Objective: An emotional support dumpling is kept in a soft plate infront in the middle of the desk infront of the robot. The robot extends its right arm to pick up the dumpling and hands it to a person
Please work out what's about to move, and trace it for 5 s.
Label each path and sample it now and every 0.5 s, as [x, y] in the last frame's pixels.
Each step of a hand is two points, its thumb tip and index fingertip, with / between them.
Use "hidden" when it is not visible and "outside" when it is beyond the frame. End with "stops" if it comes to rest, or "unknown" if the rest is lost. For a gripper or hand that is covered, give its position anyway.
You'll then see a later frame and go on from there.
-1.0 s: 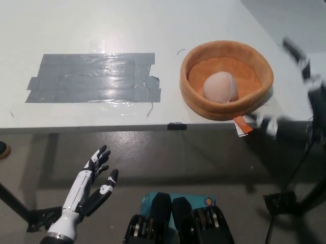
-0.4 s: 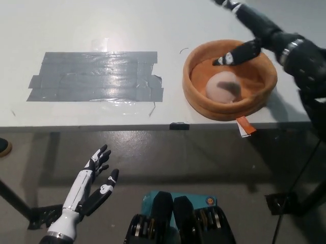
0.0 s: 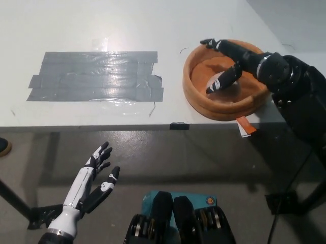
pale pink plush dumpling: [224, 88] [222, 88] [226, 89] [229, 91] [234, 86] [226, 37] [204, 9] [190, 29] [179, 45] hidden hidden
left robot hand: [117, 167]/[107, 142] [118, 166]/[107, 141] [118, 164]/[107, 139] [119, 162]/[108, 137] [120, 157]/[109, 132] [121, 151]/[110, 125] stops
right robot hand: [207, 91]/[201, 42] [210, 99]/[205, 52] [216, 103]/[208, 60] [216, 99]/[218, 75] [221, 93]/[223, 70] [209, 42]/[221, 14] [184, 8]/[197, 0] [173, 29]/[180, 6] [164, 58]/[171, 21] [167, 55]/[179, 8] [170, 55]/[189, 1]
human hand: outside outside outside outside outside [154, 0]/[167, 30] [142, 39]/[161, 70] [138, 35]/[159, 68] [161, 35]/[158, 67] outside outside

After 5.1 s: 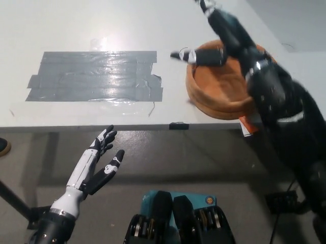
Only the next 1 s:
right robot hand: [171, 55]/[191, 0] [190, 142]/[205, 76] [218, 170]/[237, 118]

